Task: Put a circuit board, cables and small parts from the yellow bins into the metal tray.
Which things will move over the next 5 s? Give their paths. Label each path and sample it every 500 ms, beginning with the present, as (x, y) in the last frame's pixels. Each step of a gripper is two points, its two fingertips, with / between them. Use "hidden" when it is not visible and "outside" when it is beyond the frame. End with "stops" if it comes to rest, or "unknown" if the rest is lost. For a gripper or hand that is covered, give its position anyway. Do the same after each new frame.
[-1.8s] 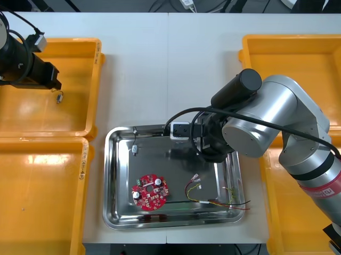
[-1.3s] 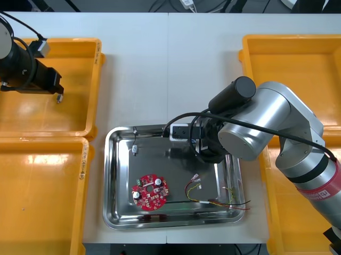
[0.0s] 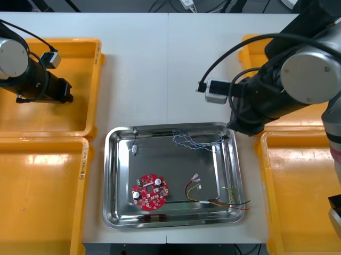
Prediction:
small white connector with short wires: hidden hidden (60, 101) hidden (66, 97) (86, 100) hidden hidden hidden hidden hidden
robot's left gripper: (71, 100)/(56, 99) (65, 100)/(63, 99) (66, 102)/(63, 102) (65, 100)/(62, 99) (69, 98)/(65, 98) (89, 99)/(85, 99) (121, 114)/(117, 114) (140, 124)/(136, 124) (144, 136)/(140, 137) (145, 141)/(141, 142) (145, 142)/(141, 143)
robot's right gripper: (229, 125)/(232, 108) (266, 97)/(277, 83) (304, 92)/(322, 84) (325, 110)/outside (329, 114)/outside (329, 121)/outside (330, 122)/outside stops

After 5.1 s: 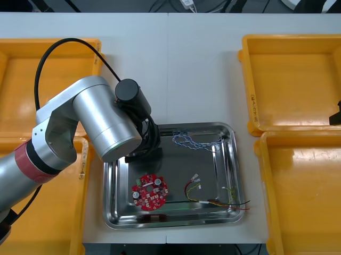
robot's left gripper: (145, 142)/(141, 143) (154, 140)/(137, 143) (155, 140)/(137, 143) (154, 139)/(136, 143) (138, 116)/(119, 122) (104, 87)/(84, 94) (60, 78)/(39, 82) (20, 80)/outside outside outside (4, 115)/outside

